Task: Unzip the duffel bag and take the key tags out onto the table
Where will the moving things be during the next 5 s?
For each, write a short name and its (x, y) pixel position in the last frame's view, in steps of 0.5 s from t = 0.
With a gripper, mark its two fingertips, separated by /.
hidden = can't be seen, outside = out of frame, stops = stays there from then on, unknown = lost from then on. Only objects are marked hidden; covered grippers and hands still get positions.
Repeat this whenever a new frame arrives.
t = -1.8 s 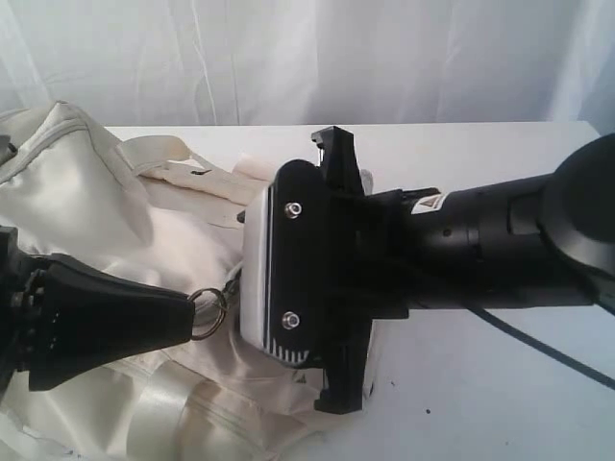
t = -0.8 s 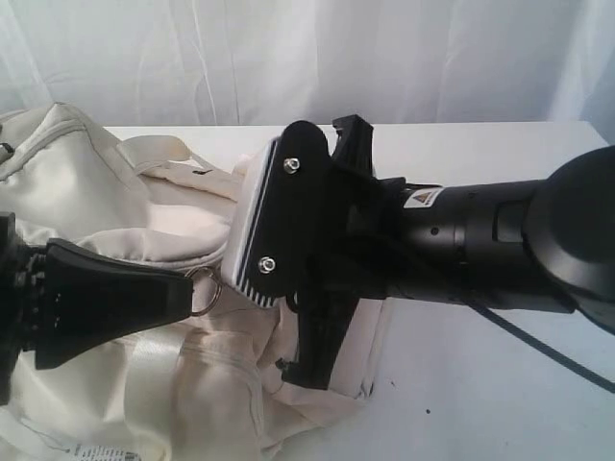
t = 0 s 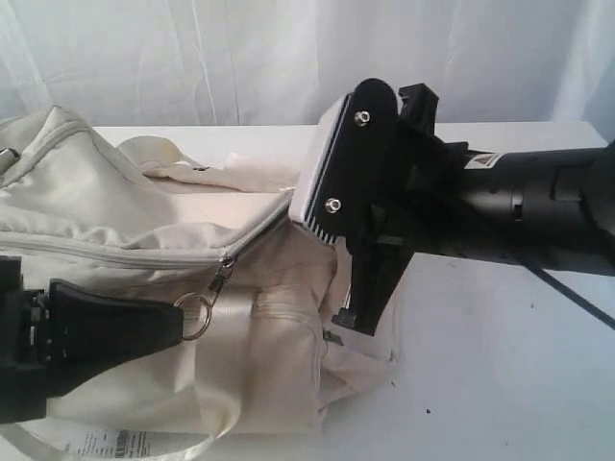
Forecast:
cream duffel bag: (180, 286) (203, 278) (274, 273) (315, 274) (328, 301) (336, 317) (336, 317) (336, 317) (337, 318) (341, 322) (346, 329)
robot's left gripper: (183, 330)/(185, 332) (161, 300)/(165, 300) (143, 283)/(147, 284) (85, 191)/(90, 191) (86, 192)/(91, 193) (92, 196)/(97, 196) (94, 197)/(99, 198) (103, 204)/(108, 204) (98, 200)/(103, 201) (79, 187)/(84, 188) (106, 212)/(111, 213)
robot's right gripper: (305, 199)/(309, 191) (371, 155)/(375, 148) (519, 142)/(523, 137) (546, 122)/(551, 118) (569, 40)/outside (333, 259)/(374, 194) (172, 311)/(217, 239) (132, 273)/(179, 217) (149, 252)/(154, 246) (156, 251)/(159, 247) (162, 304)/(164, 299)

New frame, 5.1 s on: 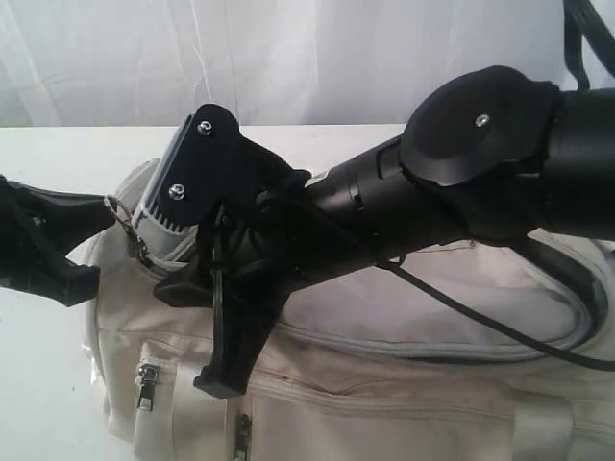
robot's left gripper: (107, 200)/(111, 201) (73, 144)/(77, 145) (131, 175)/(143, 180) (126, 210)/(167, 228) (126, 325)/(161, 350) (136, 345)/(147, 356) stops
robot's right gripper: (160, 305)/(162, 300) (162, 348)/(163, 343) (154, 373)/(169, 319) (168, 203)/(203, 141) (209, 294)/(230, 242) (183, 337)/(218, 278) (175, 341)/(212, 289) (181, 364)/(198, 337) (190, 348)/(191, 346) (195, 281)/(196, 279) (212, 218)/(213, 216)

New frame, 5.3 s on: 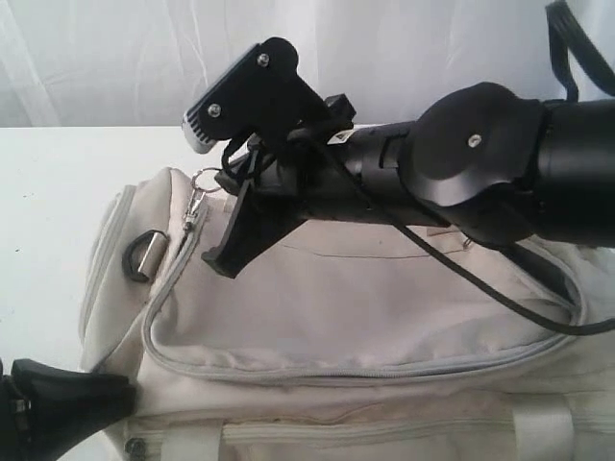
cream duffel bag: (346, 329) (346, 324) (346, 319) (346, 317) (347, 317) (348, 317) (348, 317) (348, 317) (348, 315) (347, 310) (344, 293)
robot's left gripper: (131, 395)/(139, 404) (129, 401)/(138, 411) (128, 407)/(137, 417) stops
robot's right gripper: (225, 181)/(226, 180) (248, 153)/(249, 152) (243, 126)/(244, 125) (224, 110)/(271, 95) (153, 73)/(220, 34) (242, 351)/(276, 282) (260, 380)/(294, 308) (254, 318)/(265, 301) (263, 272)/(266, 267) (275, 136)/(277, 132) (335, 51)/(337, 49)

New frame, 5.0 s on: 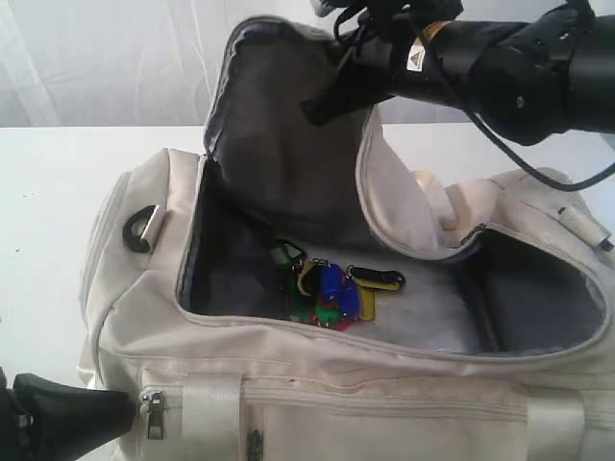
cream duffel bag: (344, 293) (345, 299) (346, 305) (346, 309) (346, 309) (346, 308) (348, 304) (348, 303) (348, 303) (331, 304) (248, 307)
bunch of colourful key tags: (332, 290) (332, 290) (332, 290) (332, 290) (332, 290) (332, 290) (332, 290) (332, 290) (332, 290) (311, 291) (209, 293)
robot's left gripper: (128, 408)/(137, 417) (128, 408)/(137, 417) (128, 407)/(136, 417) (128, 407)/(136, 417) (128, 407)/(136, 417) (128, 407)/(136, 417) (128, 407)/(136, 417) (132, 282)/(148, 294) (61, 243)/(117, 249) (115, 285)/(132, 287) (50, 248)/(63, 248)
robot's right gripper: (335, 51)/(337, 49) (409, 50)/(412, 51) (391, 37)/(444, 60) (388, 71)/(419, 61) (330, 176)/(330, 176) (356, 254)/(356, 254) (466, 118)/(466, 118) (535, 38)/(535, 38) (457, 35)/(457, 35) (417, 86)/(417, 86) (409, 94)/(417, 90)

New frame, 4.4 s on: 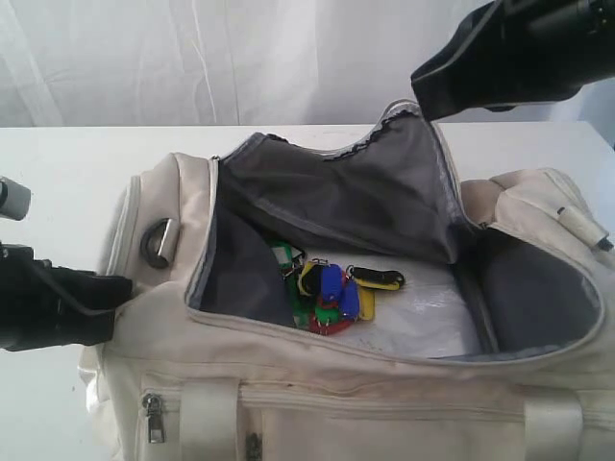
cream duffel bag: (348, 303) (264, 306) (181, 309) (177, 310) (174, 311) stops
bunch of colourful key tags: (332, 290) (229, 292) (127, 295) (114, 299) (101, 304) (91, 307) (90, 308) (89, 309) (85, 305) (76, 265) (69, 178)
robot's left gripper: (107, 284)/(140, 288) (72, 261)/(84, 262) outside outside outside outside outside outside stops
robot's right gripper: (417, 86)/(417, 86) (416, 87)/(417, 86) (256, 132)/(305, 117) (126, 162)/(180, 135) (138, 274)/(184, 242) (99, 304)/(144, 254) (94, 331)/(134, 280) (48, 334)/(92, 280) (60, 321)/(95, 287) (87, 273)/(97, 265) (74, 143)/(86, 136)

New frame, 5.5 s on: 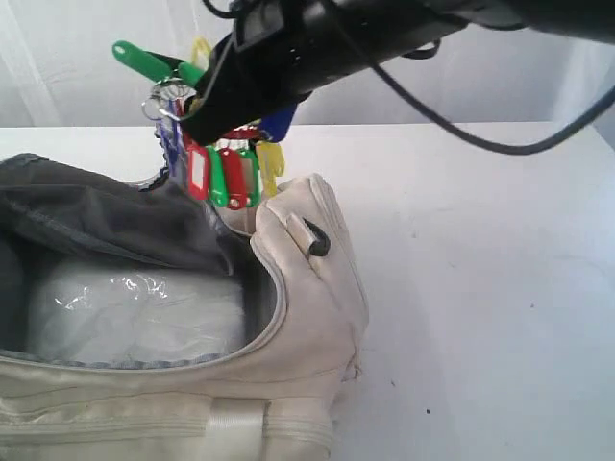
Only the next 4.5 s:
bunch of colourful key tags: (213, 133) (418, 115) (433, 187) (448, 259) (459, 316) stops
robot's right gripper: (209, 91)/(218, 83) (401, 97)/(409, 89) (443, 235)/(451, 228) (443, 262)/(452, 258) (413, 268)/(452, 249) (450, 184)/(495, 164) (581, 168)/(582, 168) outside outside outside

